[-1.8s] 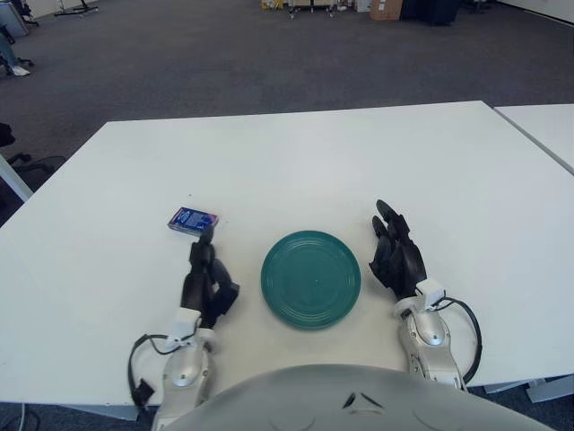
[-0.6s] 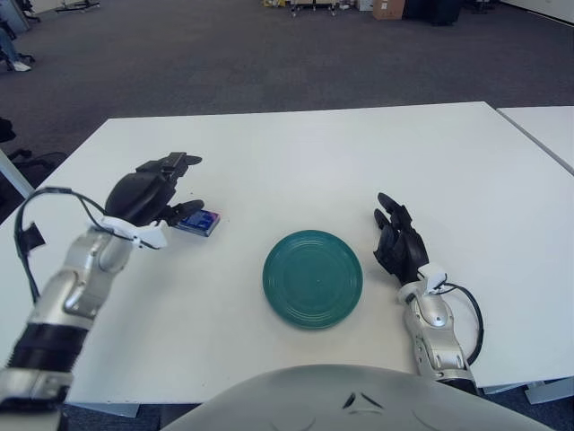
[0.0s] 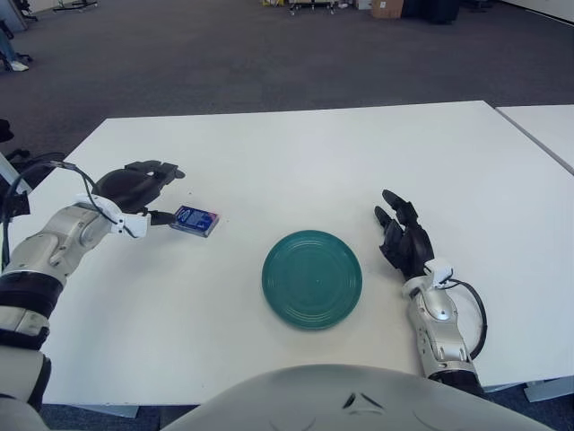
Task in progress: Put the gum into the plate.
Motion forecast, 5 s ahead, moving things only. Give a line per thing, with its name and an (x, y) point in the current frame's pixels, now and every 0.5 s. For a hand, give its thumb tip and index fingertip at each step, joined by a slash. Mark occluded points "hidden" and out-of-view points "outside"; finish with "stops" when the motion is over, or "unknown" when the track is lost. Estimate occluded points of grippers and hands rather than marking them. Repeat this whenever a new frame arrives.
blue gum pack: (194, 221) (194, 221) (195, 220) (201, 217) (208, 213) (214, 210) (216, 212) (215, 217) (218, 200) (221, 182) (235, 188)
left robot hand: (176, 218)/(185, 175) (174, 219)/(183, 176) (182, 226)/(191, 184) (196, 231)/(202, 193) (202, 228)/(209, 195) (201, 224)/(215, 195) (200, 226)/(222, 197) (200, 232)/(228, 201) (204, 209)/(229, 180) (207, 187)/(229, 159) (218, 193)/(243, 166)
right robot hand: (393, 220)/(383, 190) (395, 219)/(385, 190) (397, 219)/(387, 189) (399, 219)/(388, 189) (400, 220)/(390, 190) (402, 221)/(392, 192) (405, 223)/(394, 193) (408, 225)/(396, 195) (410, 227)/(398, 196) (413, 229)/(400, 198) (414, 230)/(401, 200)

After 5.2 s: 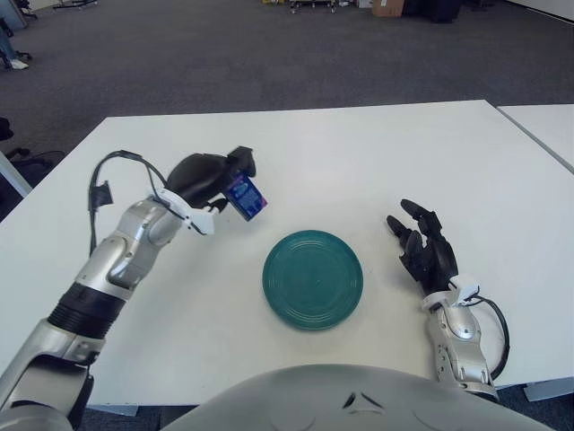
blue gum pack: (243, 196) (279, 225) (293, 238) (305, 250) (317, 259) (325, 260) (320, 259) (304, 259) (290, 261) stops
left robot hand: (226, 201)/(252, 175) (262, 229)/(296, 208) (278, 242)/(311, 224) (290, 253)/(325, 236) (304, 265)/(338, 244) (318, 282)/(348, 231) (304, 279)/(339, 213) (288, 246)/(295, 185) (267, 217)/(249, 164) (230, 253)/(213, 221) (225, 242)/(215, 224)

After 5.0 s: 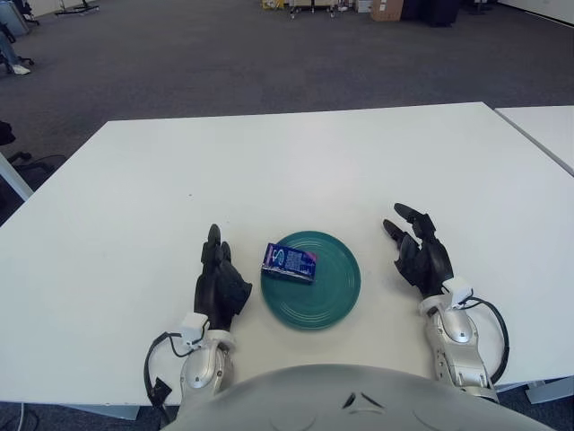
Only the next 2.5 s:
left robot hand: (225, 242)/(215, 224) (231, 243)/(220, 226) (234, 251)/(225, 227) (225, 277)/(228, 221) (229, 273)/(226, 219) (228, 270)/(223, 216)
right robot hand: (406, 235)/(395, 204) (395, 241)/(384, 206) (381, 247)/(371, 209) (358, 252)/(355, 211) (354, 249)/(361, 208) (359, 248)/(368, 208)

